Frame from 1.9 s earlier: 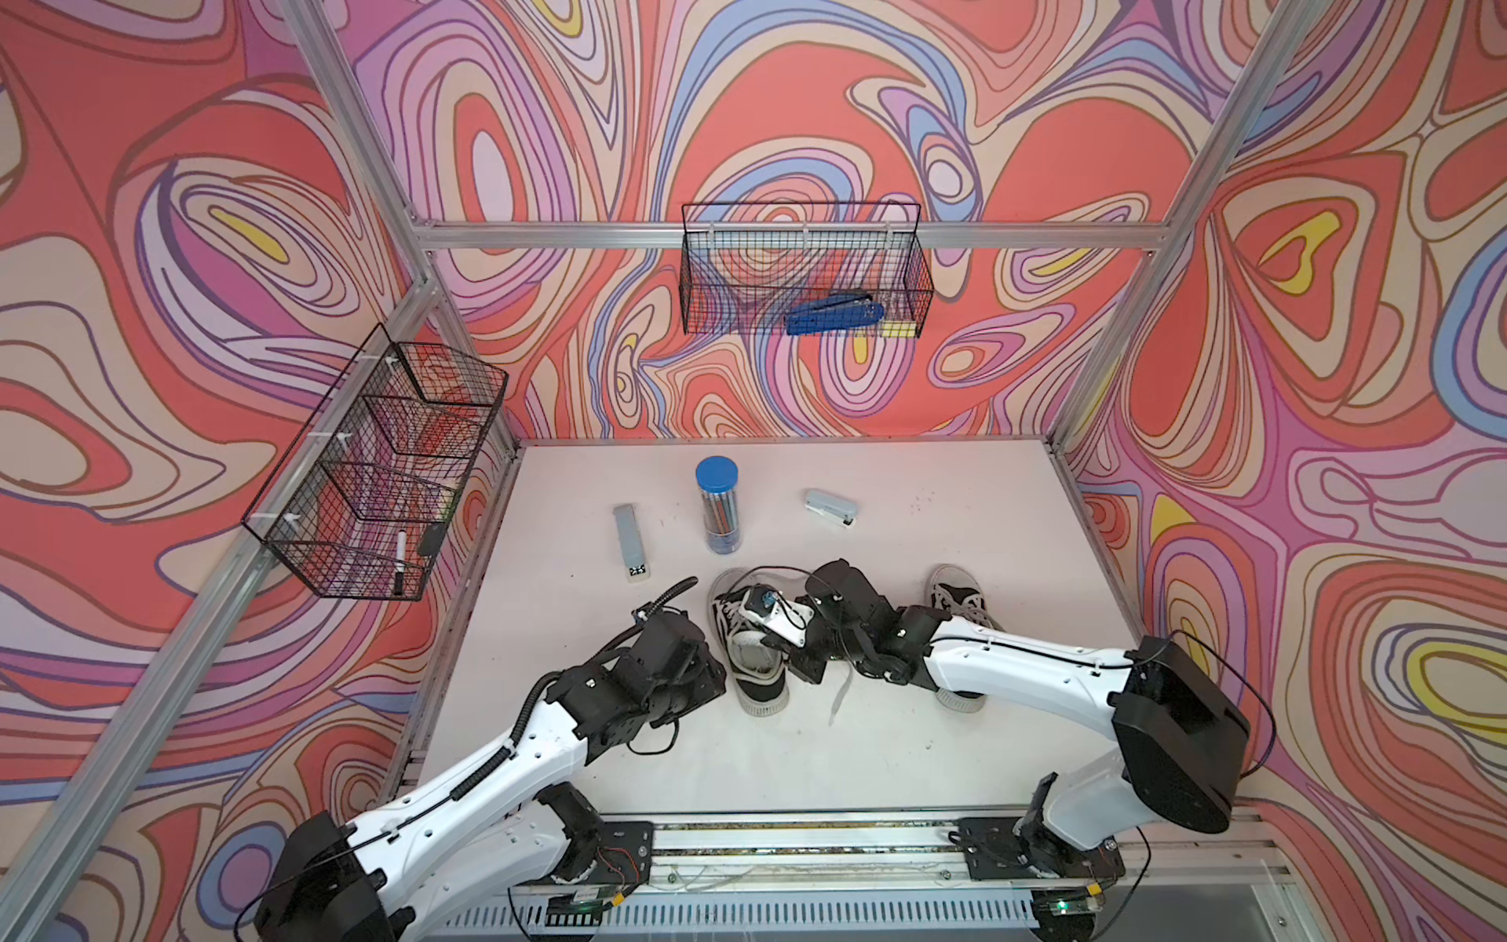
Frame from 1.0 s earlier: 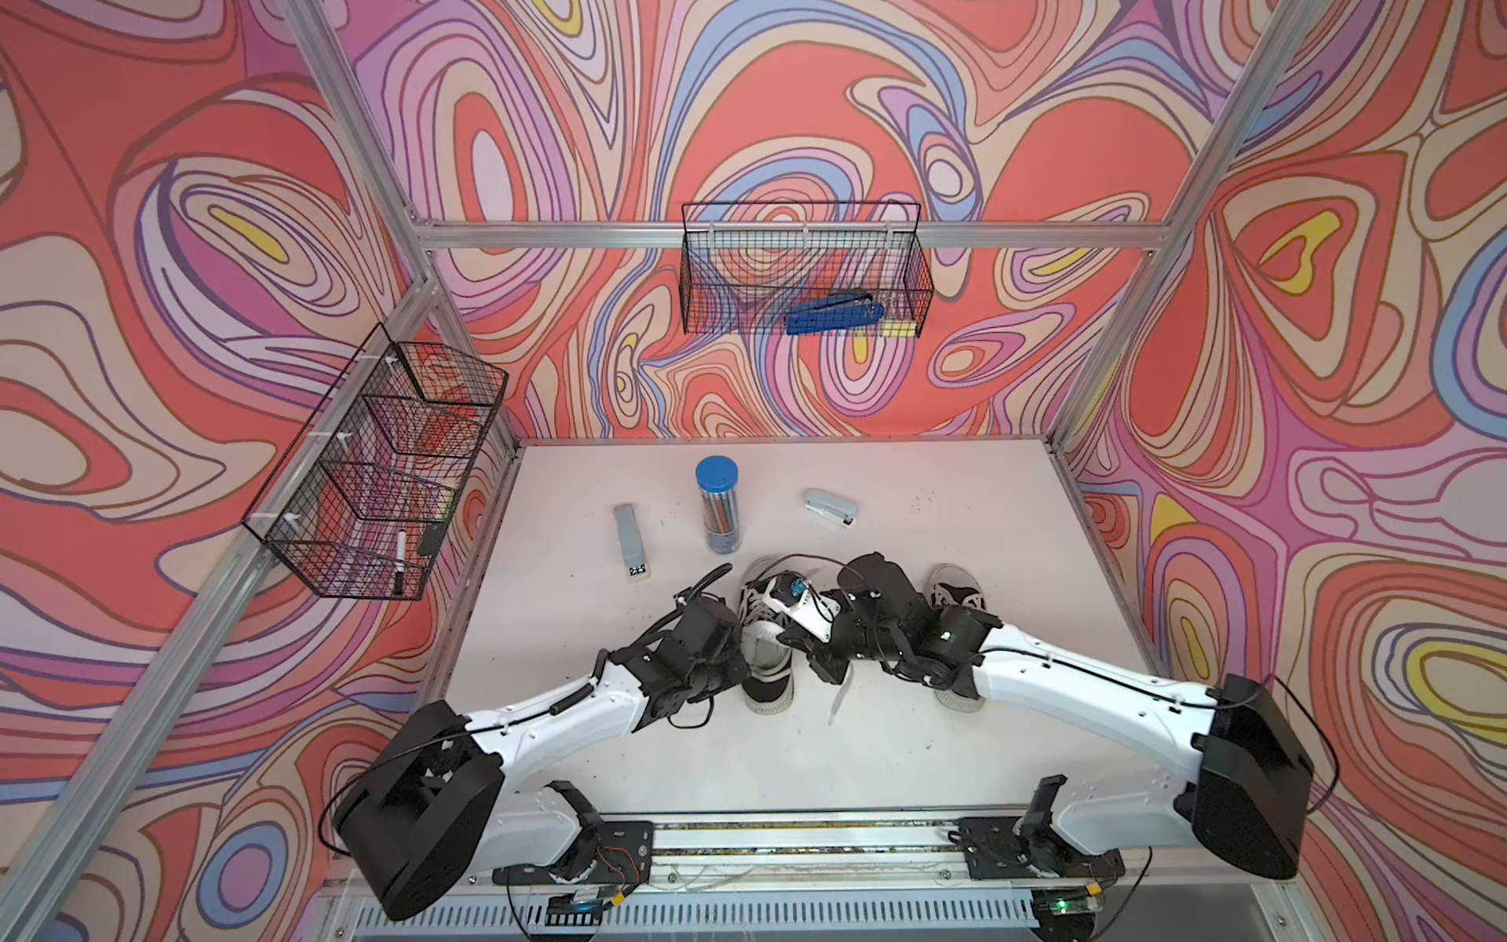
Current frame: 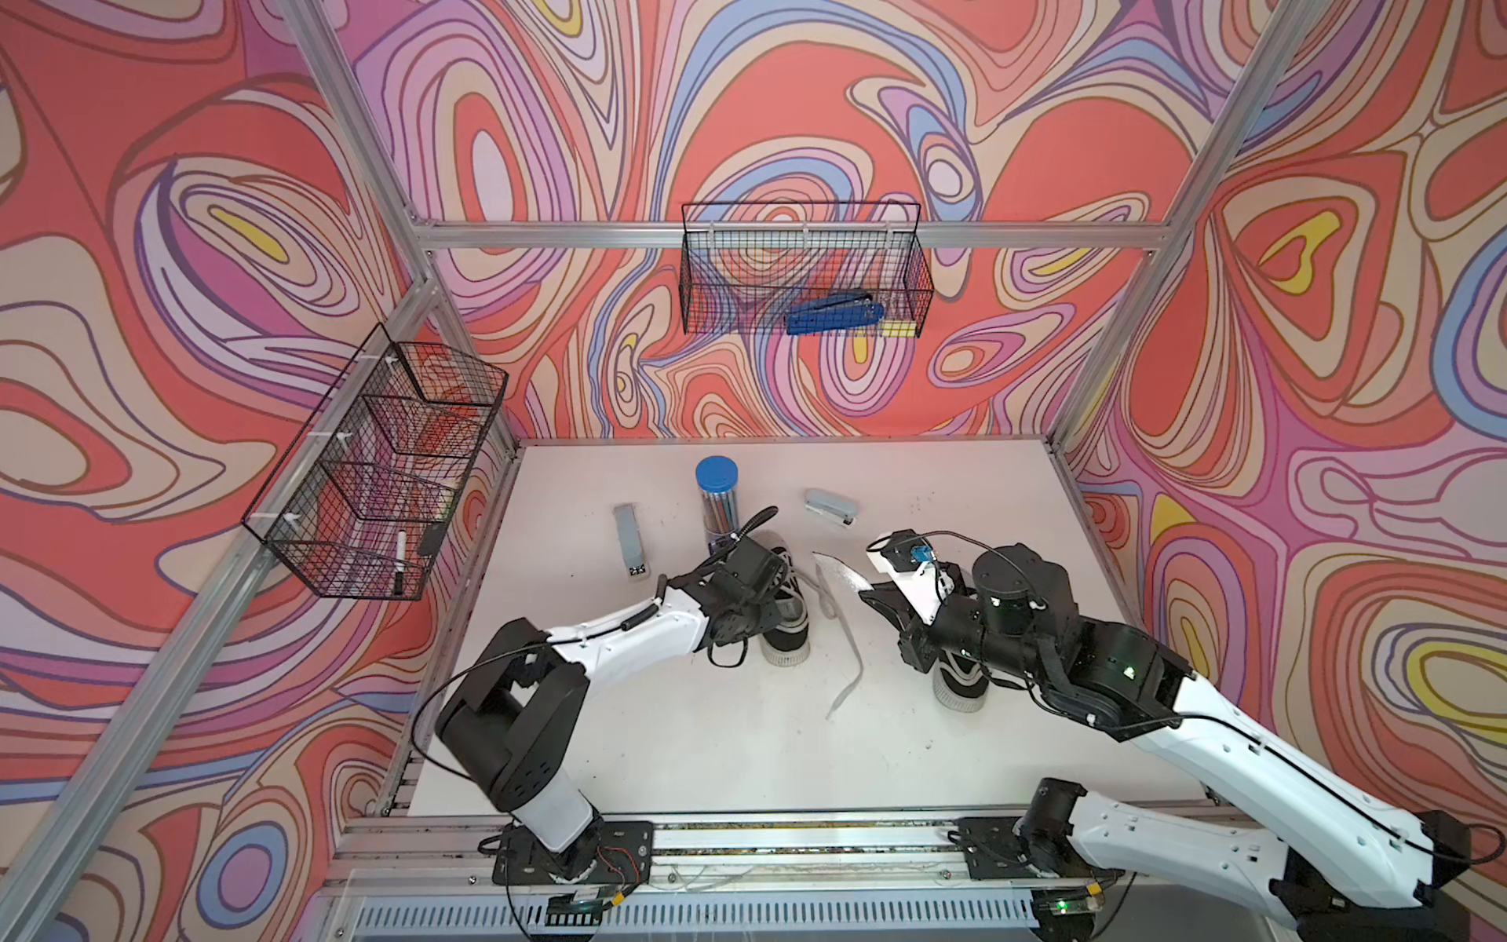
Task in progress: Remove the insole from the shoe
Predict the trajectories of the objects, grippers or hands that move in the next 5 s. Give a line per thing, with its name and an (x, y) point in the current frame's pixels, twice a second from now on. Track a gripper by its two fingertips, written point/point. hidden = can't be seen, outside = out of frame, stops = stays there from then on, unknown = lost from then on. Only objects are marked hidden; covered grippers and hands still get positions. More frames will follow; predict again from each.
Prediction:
black sneaker with white laces: (958, 636) (958, 636) (958, 636) (958, 636) (958, 636) (958, 636) (936, 639) (884, 651) (867, 658) stops
black insole: (848, 577) (740, 623) (670, 662) (652, 681) stops
robot's left gripper: (752, 617)/(768, 611) (558, 601)/(579, 577) (529, 651)/(551, 624) (533, 651)/(558, 624) (636, 617)/(663, 602) (748, 619)/(777, 613) (738, 608)/(767, 601) (742, 612)/(771, 607) (787, 646)/(817, 650) (829, 662)/(861, 673) (844, 668)/(854, 671)
robot's right gripper: (861, 594)/(862, 593) (732, 659)/(732, 658) (667, 685)/(667, 683) (656, 743)/(664, 707) (787, 602)/(807, 592) (939, 609)/(971, 616) (925, 642)/(926, 642) (849, 655)/(850, 655) (897, 600)/(917, 607) (905, 663)/(930, 687) (895, 661)/(900, 667)

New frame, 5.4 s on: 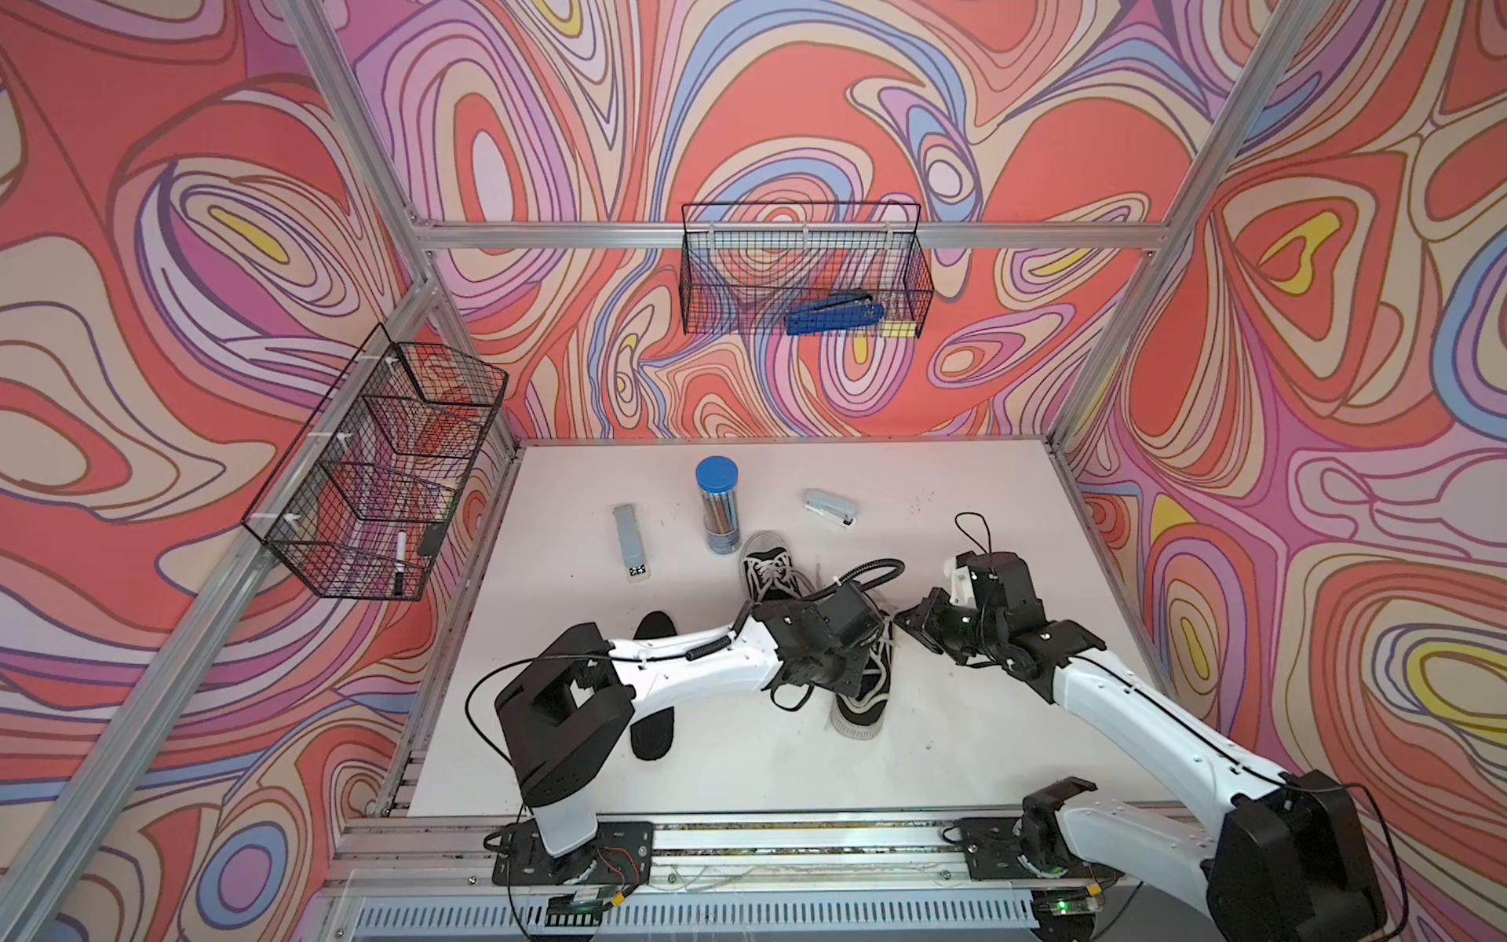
robot's right gripper: (896, 619)/(896, 619) (870, 600)/(887, 607) (899, 633)/(921, 647) (900, 626)/(906, 655) (884, 627)/(886, 653) (897, 628)/(897, 629) (983, 544)/(983, 545) (964, 498)/(964, 498) (873, 555)/(892, 571) (890, 603)/(908, 599) (887, 650)/(896, 637)

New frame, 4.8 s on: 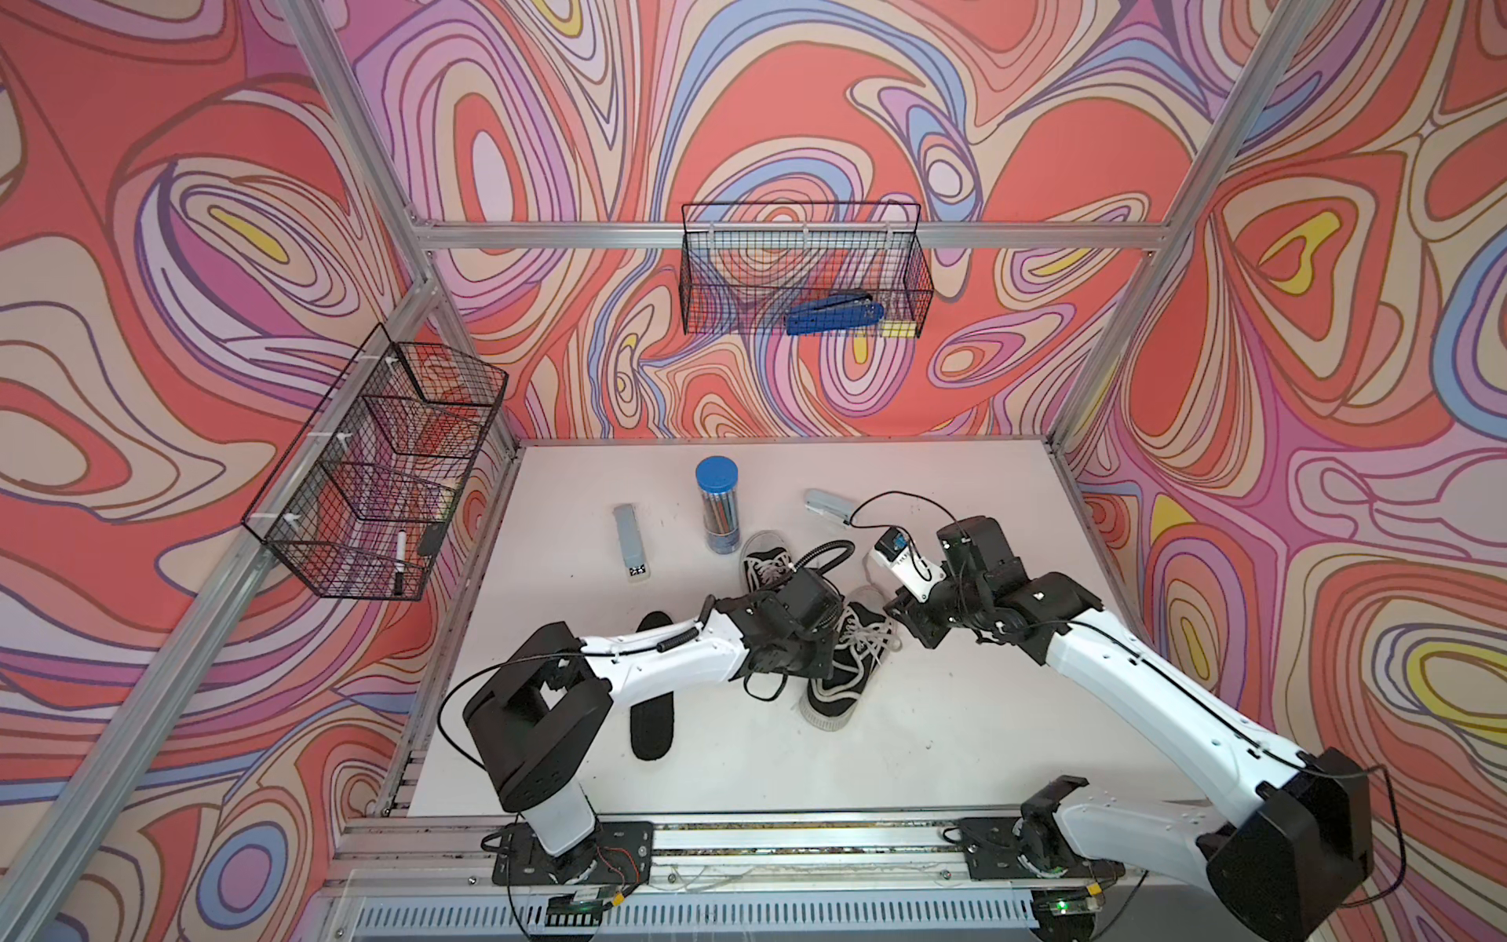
robot's left gripper: (824, 658)/(825, 659) (824, 660)/(825, 660) (825, 660)/(825, 660) (825, 660)/(825, 660) (823, 661)/(824, 661) (826, 667)/(827, 667) (831, 669)/(832, 669) (831, 669)/(832, 669) (827, 668)/(827, 668) (824, 632)/(846, 635) (847, 624)/(859, 631)
robot's right gripper: (886, 611)/(898, 597) (872, 650)/(878, 640) (863, 647)/(866, 641) (879, 648)/(880, 648) (965, 553)/(965, 553) (1003, 541)/(1004, 541) (883, 632)/(918, 634) (854, 665)/(868, 663) (886, 656)/(887, 657) stops

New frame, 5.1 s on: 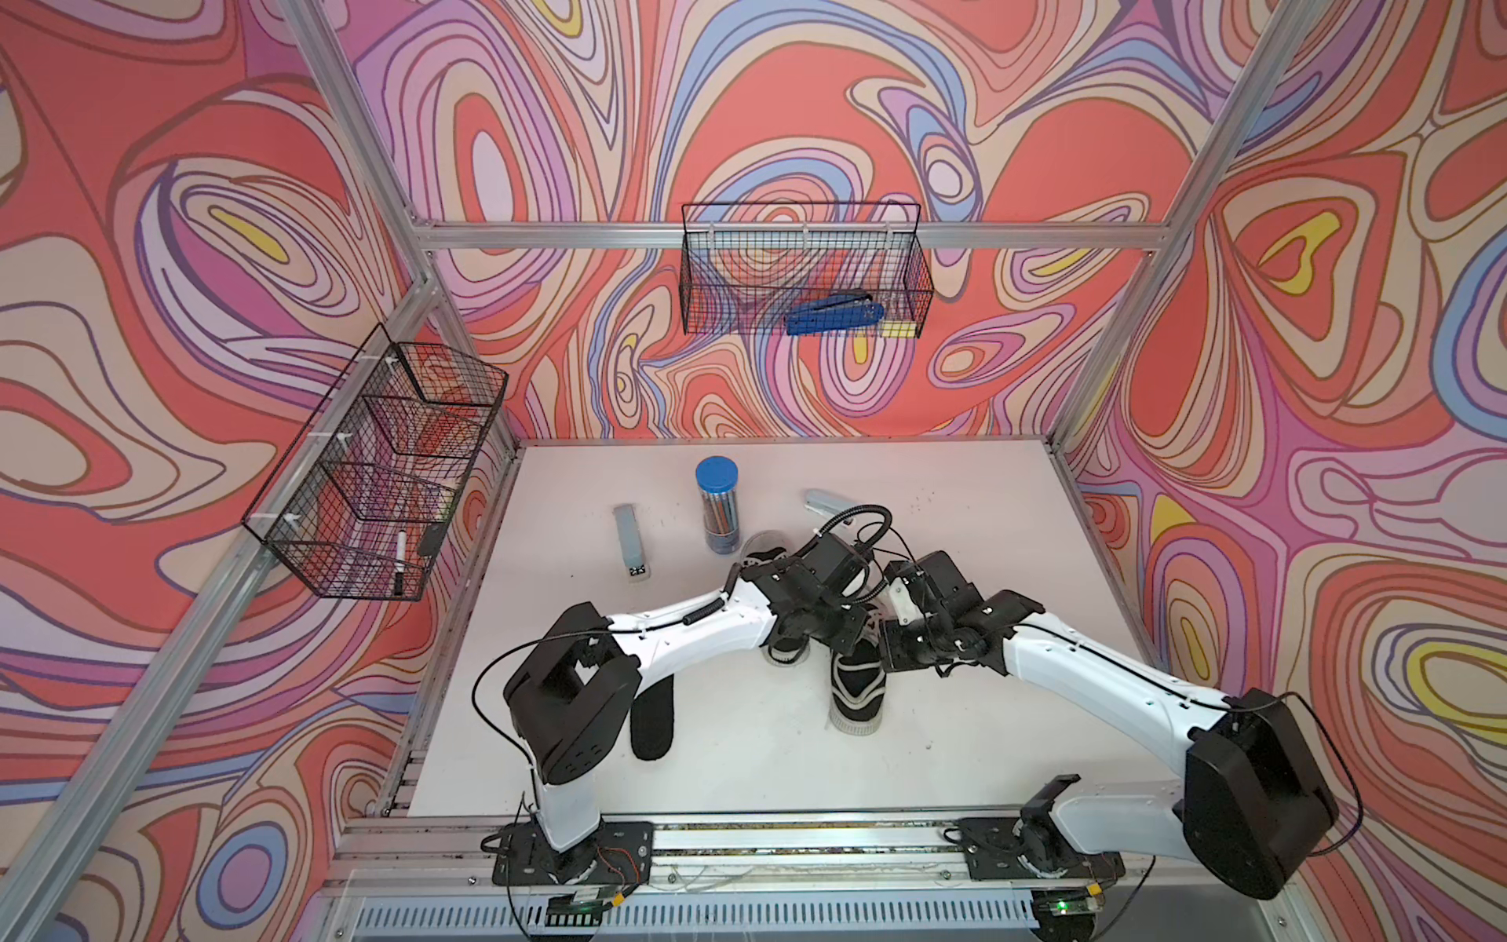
robot's right gripper: (877, 653)/(879, 653) (877, 653)/(878, 653) (877, 653)/(878, 653) (878, 651)/(879, 651) (878, 651)/(879, 651) (878, 651)/(879, 651) (878, 651)/(879, 651) (888, 653)/(889, 653) (862, 602)/(887, 610) (870, 569)/(884, 621) (850, 569)/(853, 626)

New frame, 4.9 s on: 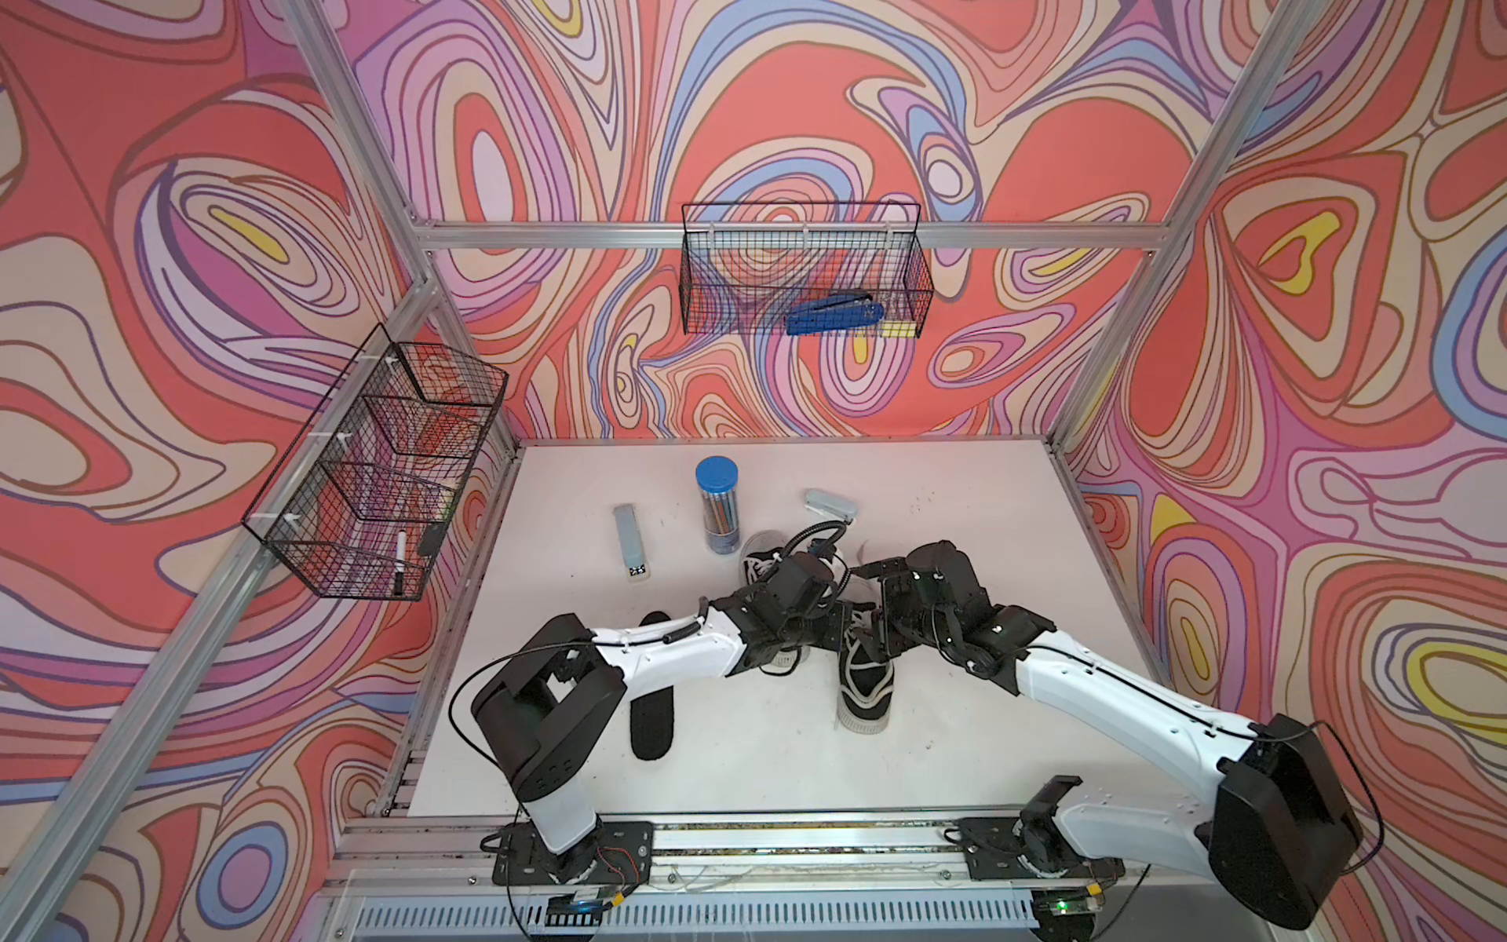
robot's left gripper: (851, 620)/(851, 620) (851, 619)/(852, 619) (851, 627)/(852, 627) (843, 633)/(843, 633) (839, 634)/(840, 634) (837, 633)/(839, 634) (816, 628)/(840, 630) (798, 664)/(815, 663) (783, 670)/(800, 668) (794, 676)/(814, 675) (805, 684)/(831, 681)
robot's right gripper: (851, 571)/(855, 628) (857, 575)/(858, 628) (879, 544)/(886, 593) (909, 522)/(921, 571) (955, 499)/(973, 545) (982, 496)/(1004, 526) (884, 604)/(895, 606) (873, 664)/(878, 664) (840, 681)/(864, 677) (844, 682)/(856, 680) (844, 679)/(847, 679)

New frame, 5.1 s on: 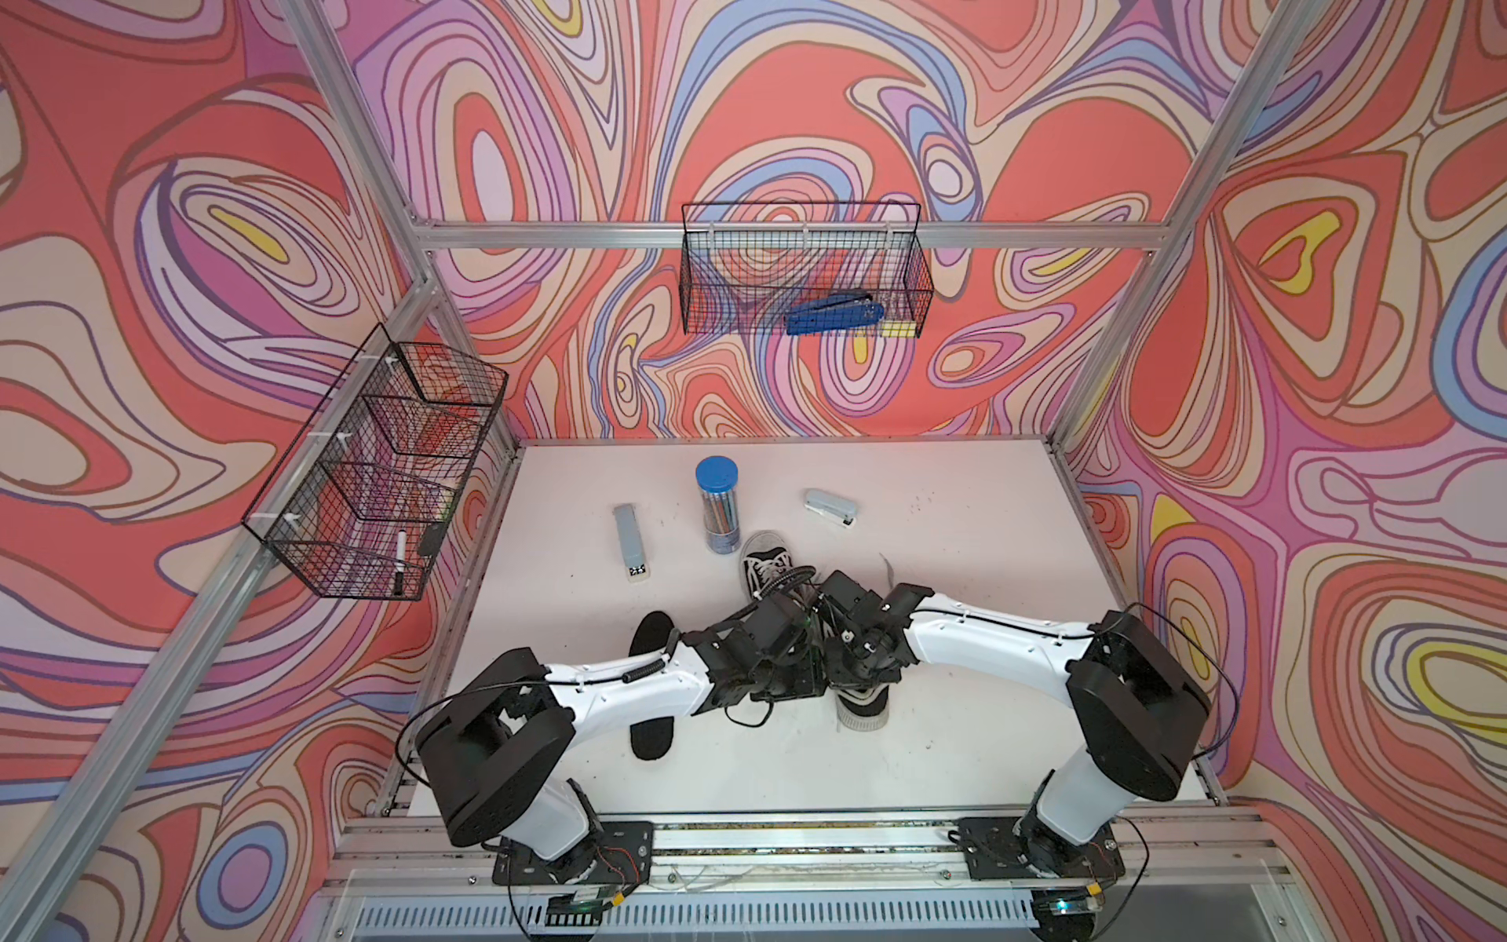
robot's left gripper: (807, 682)/(833, 678) (812, 681)/(841, 674) (815, 677)/(846, 669) (838, 670)/(845, 669) (834, 663)/(835, 663) (837, 669)/(837, 669) (840, 659)/(841, 659) (855, 660)/(856, 660) (853, 659)/(854, 659) (851, 658)/(852, 658) (837, 626)/(838, 626)
robot's right gripper: (844, 678)/(846, 678) (844, 679)/(845, 679) (844, 679)/(845, 679) (842, 677)/(843, 677) (860, 653)/(860, 653) (854, 638)/(855, 639) (862, 636)/(862, 637) (859, 630)/(879, 641) (859, 673)/(881, 667) (859, 673)/(865, 671) (873, 642)/(874, 641)

